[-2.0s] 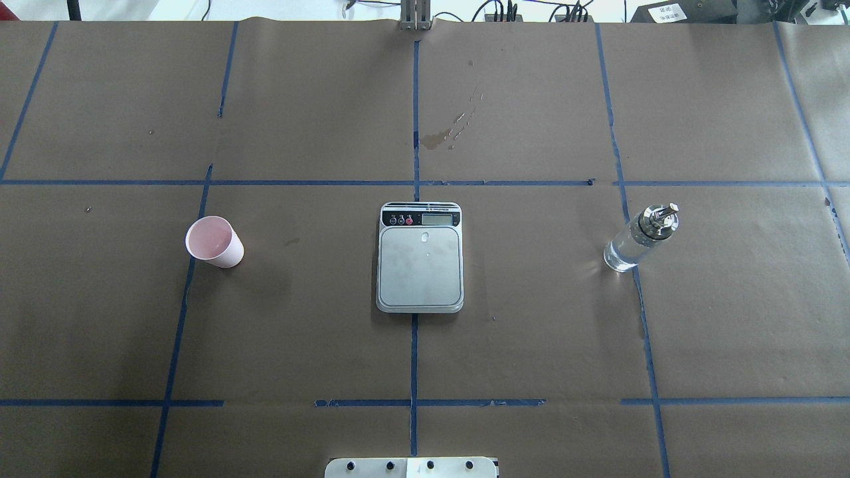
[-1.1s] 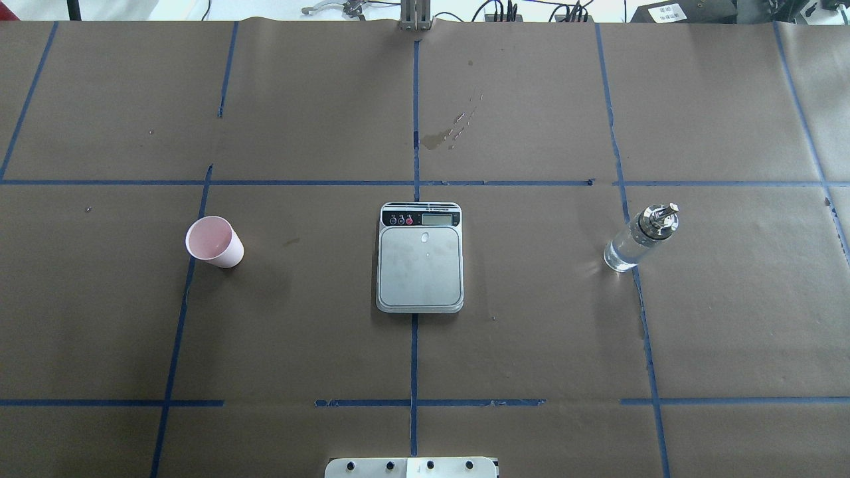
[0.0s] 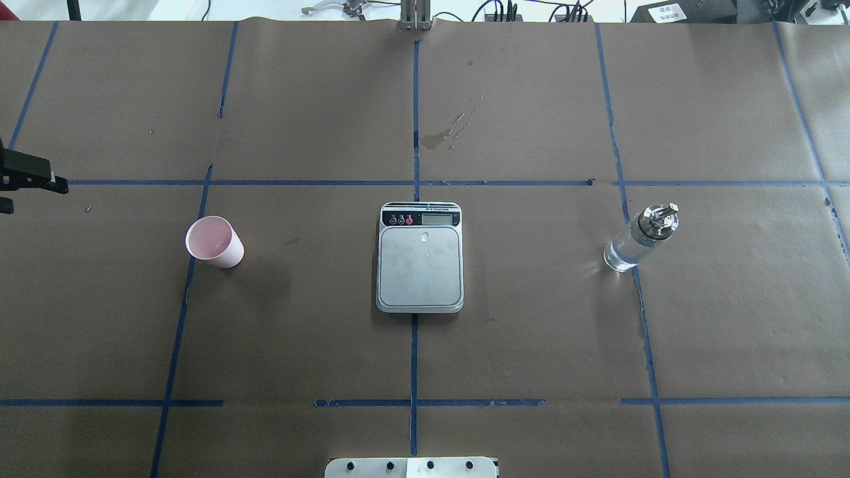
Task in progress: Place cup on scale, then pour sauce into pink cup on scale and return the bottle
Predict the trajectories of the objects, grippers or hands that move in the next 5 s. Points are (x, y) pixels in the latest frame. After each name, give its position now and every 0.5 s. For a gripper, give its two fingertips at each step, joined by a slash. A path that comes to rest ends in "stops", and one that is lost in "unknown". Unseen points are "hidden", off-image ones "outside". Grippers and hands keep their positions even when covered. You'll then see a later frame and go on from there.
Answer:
pink cup: (215, 242) (215, 242) (215, 242) (215, 242) (215, 242) (215, 242) (215, 242) (217, 239) (223, 223) (303, 193) (350, 200)
robot's left gripper: (13, 206)/(64, 188) (103, 241)/(152, 220) (143, 237)/(191, 216) (156, 243)/(205, 224) (163, 247)/(211, 229) (170, 255)/(216, 238) (181, 257)/(215, 244) (193, 252)/(212, 245) (202, 235)/(204, 235) (276, 204)/(277, 203) (379, 215)/(380, 214)

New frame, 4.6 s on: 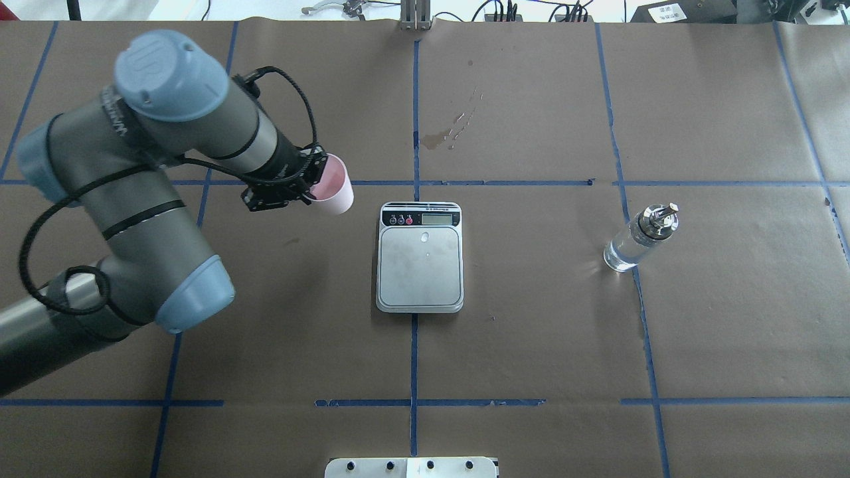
pink cup: (327, 185) (358, 205) (389, 225) (420, 246) stops
robot's left gripper: (309, 199)/(311, 198) (389, 226)/(390, 225) (402, 258)/(403, 257) (398, 264)/(407, 256) (382, 273)/(429, 241) (358, 235)/(410, 201) (280, 176)/(336, 148) (161, 131)/(223, 121) (2, 90)/(71, 100) outside/(0, 109) outside
robot's right gripper: outside outside outside (807, 191)/outside (741, 227)/(810, 238) (669, 270)/(734, 278) (660, 287)/(716, 290) (655, 280)/(709, 280) (624, 274)/(677, 273) (621, 266)/(673, 264) (607, 263)/(659, 260)

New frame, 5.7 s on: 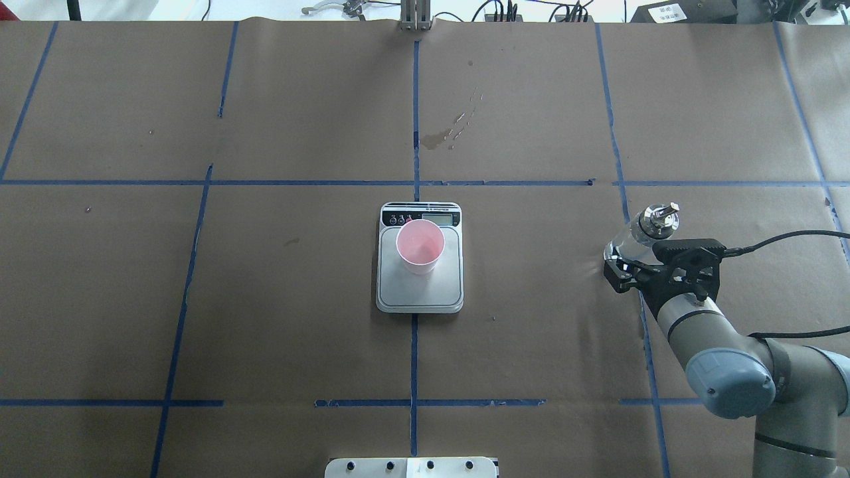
clear glass bottle with metal spout: (640, 239) (640, 239) (640, 238) (635, 225) (631, 198) (614, 177) (577, 182) (553, 206) (543, 215) (540, 222) (527, 212)
robot's right gripper: (616, 250)/(668, 248) (613, 243)/(664, 242) (606, 236)/(657, 235) (605, 222)/(647, 220) (603, 200)/(639, 195) (585, 178)/(624, 169) (558, 191)/(593, 171) (539, 209)/(568, 185) (534, 214)/(560, 190) (533, 223)/(553, 198) (515, 222)/(530, 198)

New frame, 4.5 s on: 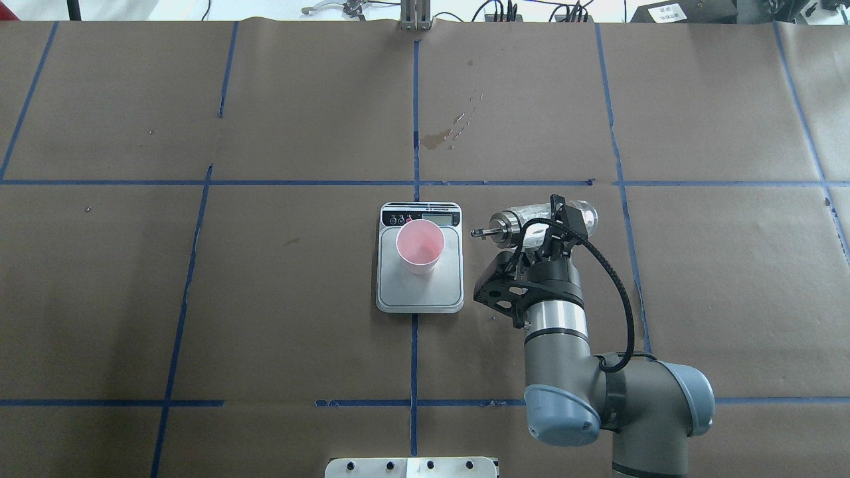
clear glass bottle with metal spout: (541, 222) (528, 212) (515, 202) (515, 192) (518, 183) (516, 180) (517, 186) (518, 193) (517, 196) (531, 197) (555, 199)
robot's right gripper: (533, 223)/(554, 198) (514, 222)/(530, 199) (514, 202)/(521, 177) (518, 189)/(517, 164) (526, 179)/(515, 157) (527, 175)/(511, 154) (523, 184)/(519, 161) (519, 193)/(525, 169) (516, 195)/(532, 169) (508, 195)/(537, 171) (534, 199)/(574, 180)

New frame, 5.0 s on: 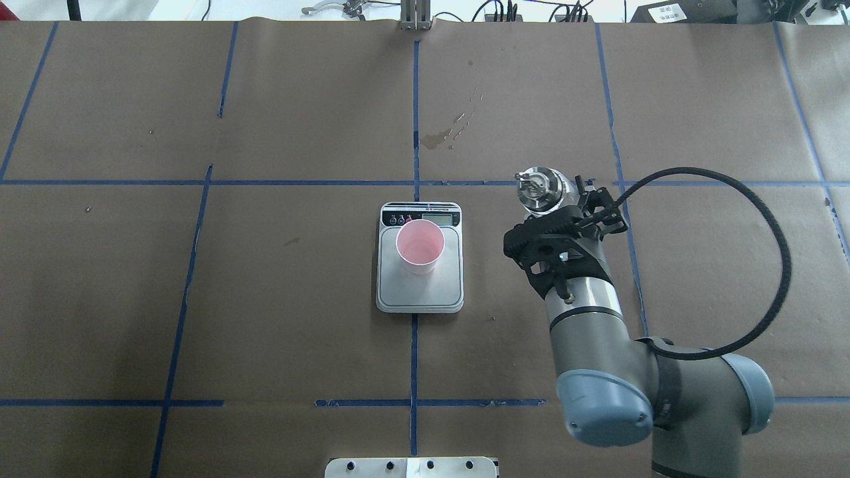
clear glass bottle with metal spout: (556, 199) (598, 212) (621, 210) (645, 209) (657, 208) (654, 212) (649, 219) stops
robot's right gripper: (537, 200)/(576, 181) (572, 212)/(613, 202) (591, 210)/(629, 209) (622, 201)/(659, 203) (629, 203)/(665, 206) (629, 207)/(664, 210) (626, 213)/(661, 217) (624, 214)/(660, 217) (614, 218)/(664, 222) (620, 249)/(672, 252) (627, 299)/(687, 299)

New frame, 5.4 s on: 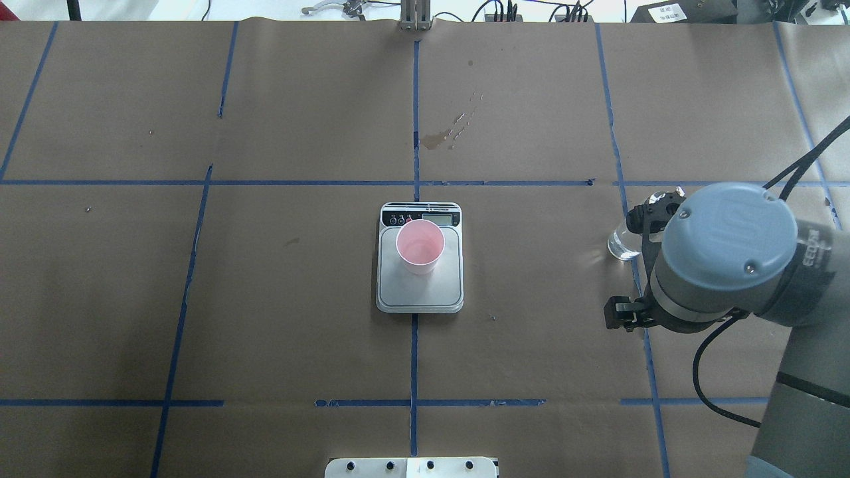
robot's right gripper: (630, 324)/(700, 318) (660, 266)/(733, 254) (765, 169)/(833, 150) outside outside outside outside outside outside stops

